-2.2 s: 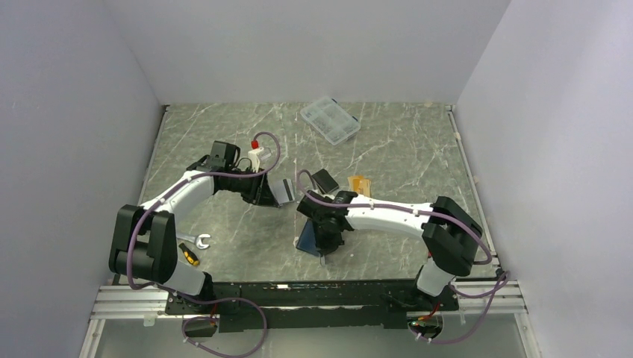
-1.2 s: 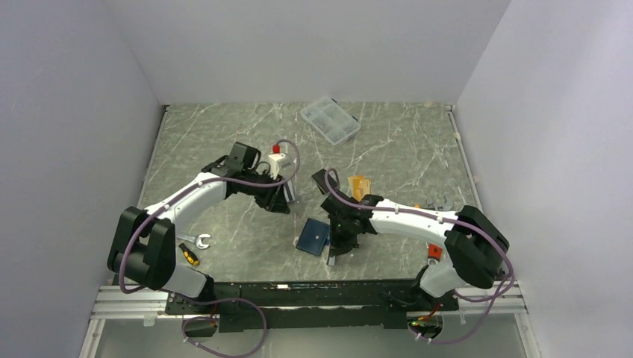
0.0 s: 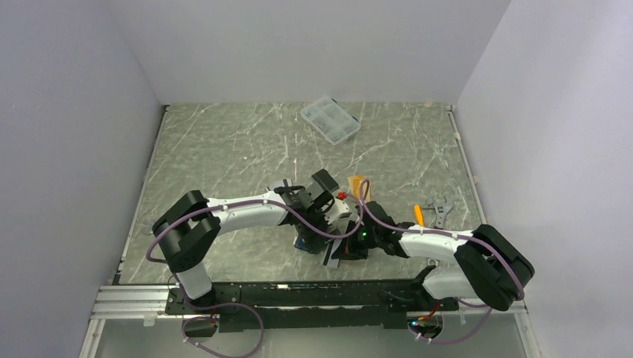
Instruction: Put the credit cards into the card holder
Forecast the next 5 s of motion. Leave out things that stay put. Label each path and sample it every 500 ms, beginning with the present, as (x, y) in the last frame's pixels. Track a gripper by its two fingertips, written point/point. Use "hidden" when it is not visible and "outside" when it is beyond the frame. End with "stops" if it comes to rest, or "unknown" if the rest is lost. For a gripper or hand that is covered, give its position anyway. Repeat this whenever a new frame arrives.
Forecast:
silver card with black stripe: (332, 253) (335, 251) (335, 250) (334, 249) (333, 248) (334, 246) (334, 244) (335, 243) (343, 244) (339, 248) (332, 250)
robot's left gripper: (307, 226)/(318, 249) (307, 224)/(318, 248) (309, 226)/(318, 250) (310, 225)/(319, 249) (313, 223)/(323, 247) (311, 218)/(322, 243) (301, 207)/(314, 231) (295, 208)/(303, 218) (305, 223)/(306, 225) stops
robot's right gripper: (334, 256)/(335, 256) (336, 252)/(336, 252) (335, 249)/(335, 249) (334, 248)/(334, 248) (334, 248)/(334, 248) (337, 248)/(337, 248) (335, 247)/(335, 247) (337, 246)/(337, 246) (342, 245)/(342, 246) (339, 250)/(339, 250) (329, 254)/(329, 254)

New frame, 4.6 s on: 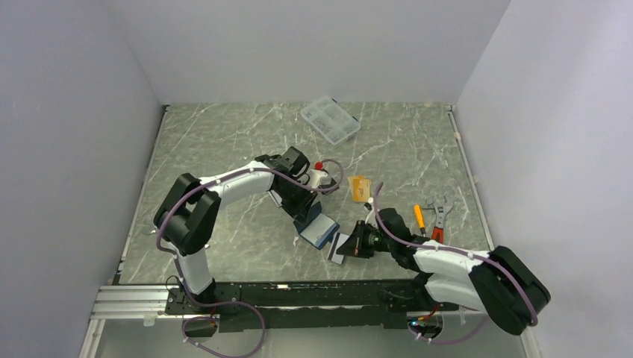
blue card holder: (315, 225) (314, 225) (314, 225) (314, 225) (313, 225) (313, 225) (314, 225) (312, 223) (305, 218) (299, 220) (295, 220)
silver card with black stripe: (338, 248) (330, 250) (328, 251) (327, 252) (325, 252) (322, 248) (319, 243) (312, 238) (306, 233) stops
robot's left gripper: (304, 223)/(305, 224) (302, 221)/(304, 223) (302, 221)/(304, 223) (302, 221)/(303, 223) (302, 223)/(303, 224) (302, 224)/(304, 225) (304, 223)/(309, 228) (300, 221)/(306, 225) (298, 213)/(304, 216) (296, 214)/(304, 219) (292, 217)/(298, 220)
robot's right gripper: (337, 251)/(337, 251) (329, 254)/(329, 254) (326, 253)/(326, 253) (327, 256)/(327, 256) (325, 256)/(326, 256) (321, 249)/(322, 249) (317, 241)/(317, 241) (311, 241)/(311, 241) (305, 236)/(306, 236) (302, 234)/(302, 234) (300, 235)/(301, 235)

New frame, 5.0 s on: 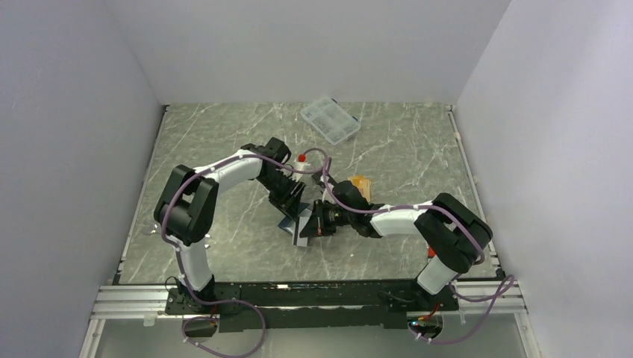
blue card holder: (295, 220) (293, 219) (313, 229) (314, 238) stops
silver card with black stripe: (302, 231) (301, 230) (318, 244) (334, 249) (340, 255) (337, 259) (332, 260) (322, 255) (316, 251) stops
robot's left gripper: (292, 216)/(297, 220) (292, 217)/(292, 217) (308, 221)/(308, 221) (303, 228)/(303, 228) (297, 230)/(298, 230) (297, 230)/(298, 230) (297, 230)/(298, 230) (297, 231)/(298, 231) (295, 228)/(302, 229) (300, 225)/(307, 225) (301, 229)/(306, 230)
robot's right gripper: (300, 235)/(300, 235) (299, 234)/(299, 234) (317, 247)/(317, 247) (333, 252)/(334, 252) (338, 258)/(339, 258) (338, 267)/(338, 267) (333, 268)/(333, 268) (319, 255)/(319, 255) stops

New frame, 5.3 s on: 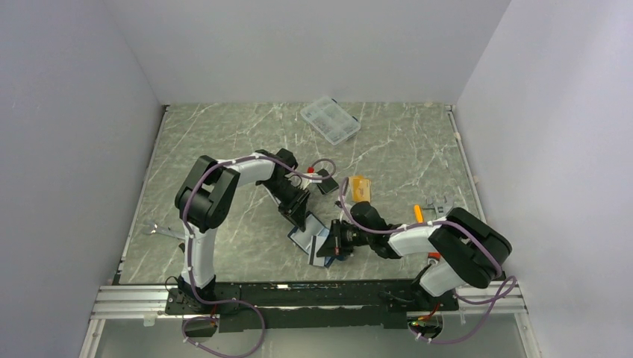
silver card with black stripe: (318, 251) (327, 253) (334, 256) (333, 258) stops
robot's right gripper: (317, 254)/(317, 254) (326, 256)/(326, 256) (334, 260)/(334, 260) (334, 262)/(334, 262) stops

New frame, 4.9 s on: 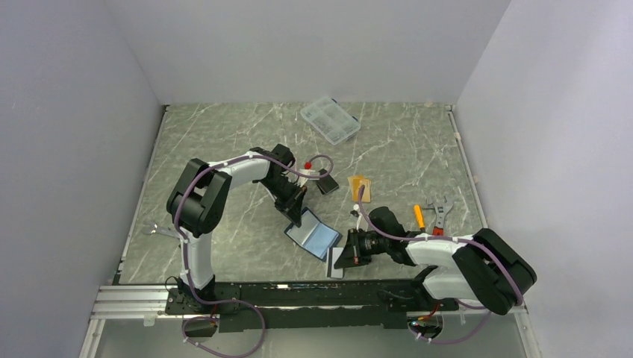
silver card with black stripe: (334, 262) (333, 261) (333, 262) (333, 263) (333, 263) (330, 260) (329, 254) (320, 244) (313, 234) (312, 231) (315, 225)
robot's right gripper: (335, 265)/(335, 265) (334, 264)/(334, 264) (333, 265)/(334, 265) (334, 266)/(335, 266) (333, 266)/(333, 266) (330, 262)/(330, 262) (328, 256)/(329, 256) (318, 244)/(318, 244) (311, 235)/(311, 235) (312, 234)/(312, 234) (311, 226)/(311, 226)

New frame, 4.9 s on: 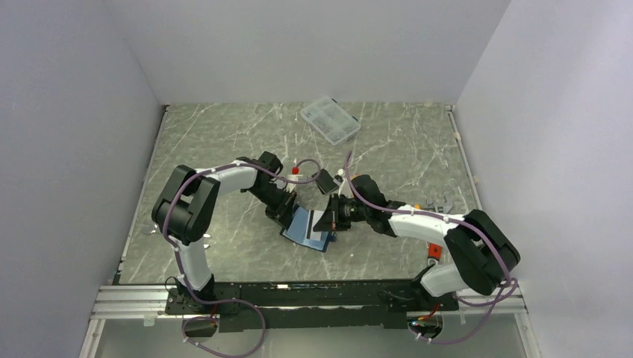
silver card with black stripe: (315, 225) (319, 227) (324, 231) (328, 244) (328, 255) (327, 258) (326, 257) (320, 244) (314, 239) (314, 240) (318, 243)
robot's left gripper: (293, 231)/(293, 231) (293, 215)/(293, 215) (293, 226)/(293, 226) (291, 230)/(291, 230) (292, 231)/(292, 231) (292, 231)/(292, 231) (293, 231)/(293, 231) (294, 231)/(294, 231) (293, 231)/(301, 232) (294, 230)/(296, 230) (286, 228)/(297, 231)
robot's right gripper: (313, 229)/(314, 229) (315, 228)/(315, 228) (325, 233)/(325, 233) (326, 247)/(327, 247) (328, 259)/(328, 259) (327, 261)/(327, 262) (326, 259)/(326, 259) (320, 248)/(321, 248) (314, 242)/(314, 242) (310, 239)/(310, 239) (320, 247)/(320, 247)

